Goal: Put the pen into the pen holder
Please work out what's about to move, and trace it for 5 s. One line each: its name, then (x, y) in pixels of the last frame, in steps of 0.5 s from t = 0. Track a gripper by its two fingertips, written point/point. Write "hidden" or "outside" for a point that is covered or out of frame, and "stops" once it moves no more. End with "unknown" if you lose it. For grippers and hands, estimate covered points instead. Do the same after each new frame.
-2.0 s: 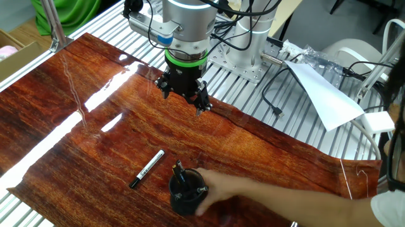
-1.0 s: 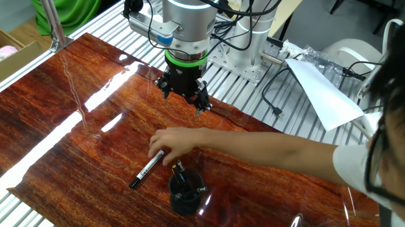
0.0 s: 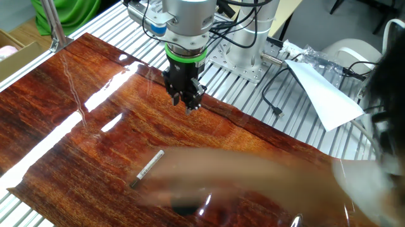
gripper: (191, 114)/(173, 101) (183, 110)/(180, 108) stops

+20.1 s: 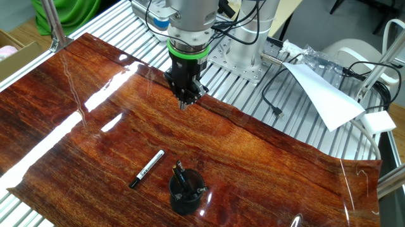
gripper: (183, 108)/(183, 108) (183, 108)/(183, 108) (183, 108)/(183, 108) (177, 110)/(177, 110) (170, 111)/(170, 111) (167, 116)/(167, 116) (166, 124)/(166, 124) (160, 129)/(158, 127) stops

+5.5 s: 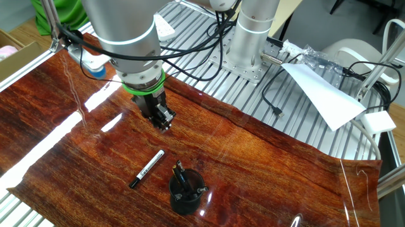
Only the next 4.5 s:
gripper: (162, 130)/(157, 126) (161, 131)/(158, 128) (160, 129)/(160, 129) (160, 130)/(160, 130) (161, 134)/(156, 130) (161, 136)/(156, 132) (159, 138)/(155, 134) (158, 143)/(153, 139) stops

